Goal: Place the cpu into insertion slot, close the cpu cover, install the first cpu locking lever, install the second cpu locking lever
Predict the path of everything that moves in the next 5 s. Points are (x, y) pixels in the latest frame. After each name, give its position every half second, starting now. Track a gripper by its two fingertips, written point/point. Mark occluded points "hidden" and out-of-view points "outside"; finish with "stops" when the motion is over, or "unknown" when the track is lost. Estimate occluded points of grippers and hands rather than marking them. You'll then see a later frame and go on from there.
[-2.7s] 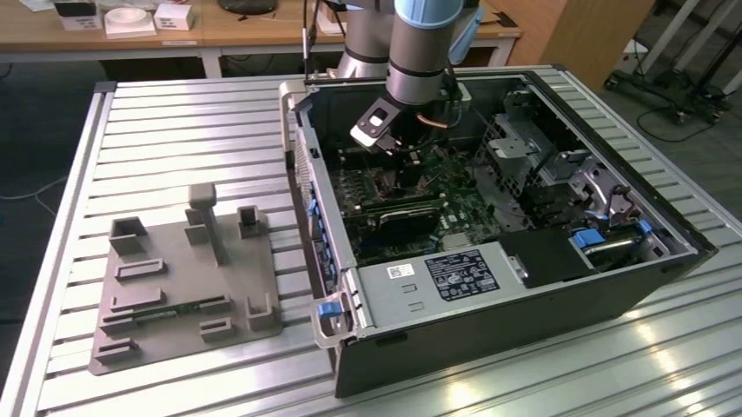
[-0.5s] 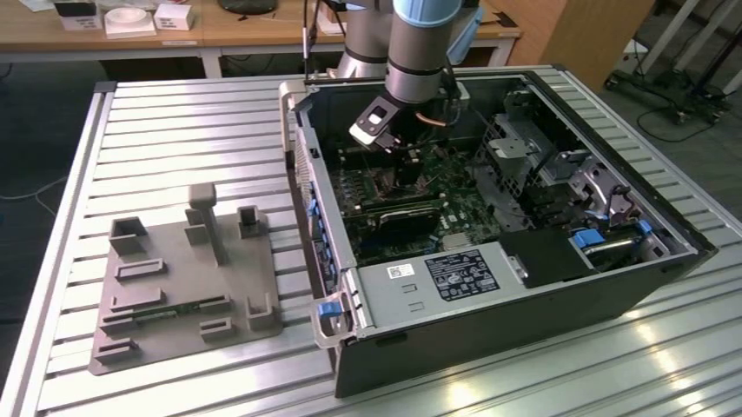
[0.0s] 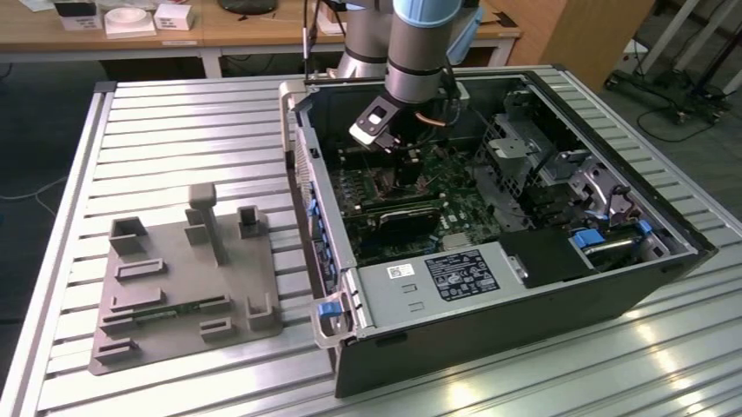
gripper: (400, 195)/(390, 172) (400, 195)/(390, 172) (400, 194)/(390, 171) (400, 194)/(390, 171) (400, 193)/(391, 171) (401, 192)/(391, 169) (401, 190)/(391, 167) (400, 187)/(392, 168) (398, 182)/(395, 176) stops

